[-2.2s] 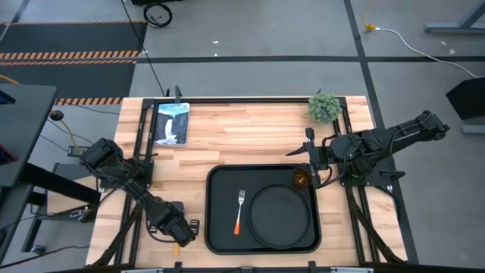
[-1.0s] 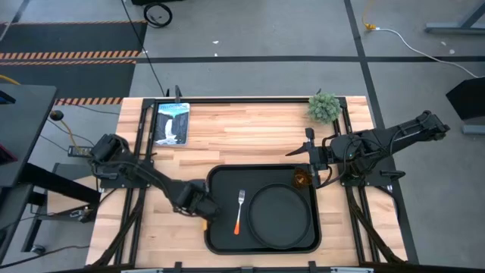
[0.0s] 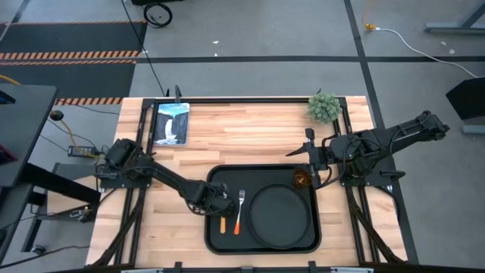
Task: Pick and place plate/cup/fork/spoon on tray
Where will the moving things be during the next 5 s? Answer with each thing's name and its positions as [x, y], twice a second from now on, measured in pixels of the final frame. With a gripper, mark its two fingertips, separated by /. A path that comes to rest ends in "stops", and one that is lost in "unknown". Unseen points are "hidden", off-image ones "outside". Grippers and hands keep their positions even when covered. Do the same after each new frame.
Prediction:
robot's left gripper: [223, 211]/[226, 211] [222, 210]/[227, 211] [227, 207]/[233, 209] [242, 178]/[247, 182] [251, 187]/[256, 191] [249, 191]/[254, 194] [247, 193]/[253, 195] [249, 191]/[251, 192] [249, 193]/[250, 193] [245, 192]/[245, 192] [244, 192]/[245, 192]
robot's right gripper: [287, 165]/[286, 157] [287, 165]/[286, 157] [291, 156]/[291, 148] [300, 159]/[299, 151] stops

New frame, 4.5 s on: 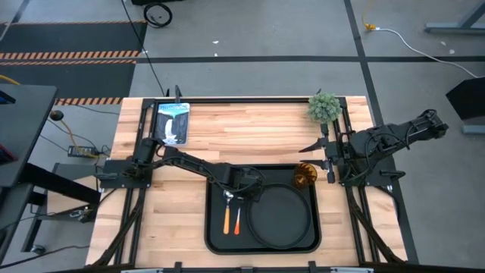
robot's left gripper: [245, 192]/[245, 192] [244, 192]/[245, 192] [245, 189]/[246, 189] [249, 177]/[249, 177] [249, 170]/[249, 171] [249, 155]/[249, 155] [259, 147]/[259, 147] [272, 141]/[272, 141] [274, 139]/[274, 140] [246, 147]/[246, 148] [219, 154]/[219, 154]
robot's right gripper: [300, 161]/[299, 153] [300, 161]/[299, 153] [301, 161]/[300, 153] [300, 168]/[299, 160] [305, 171]/[303, 164] [317, 178]/[313, 172] [316, 175]/[312, 168] [311, 163]/[309, 157] stops

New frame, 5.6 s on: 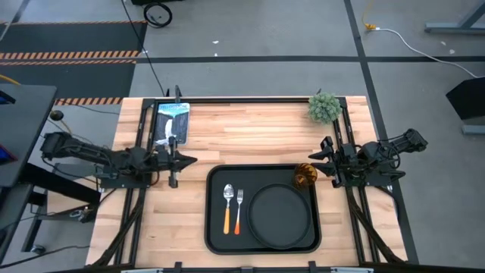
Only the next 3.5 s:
robot's left gripper: [197, 159]/[197, 159] [192, 160]/[192, 161] [187, 149]/[187, 150] stops

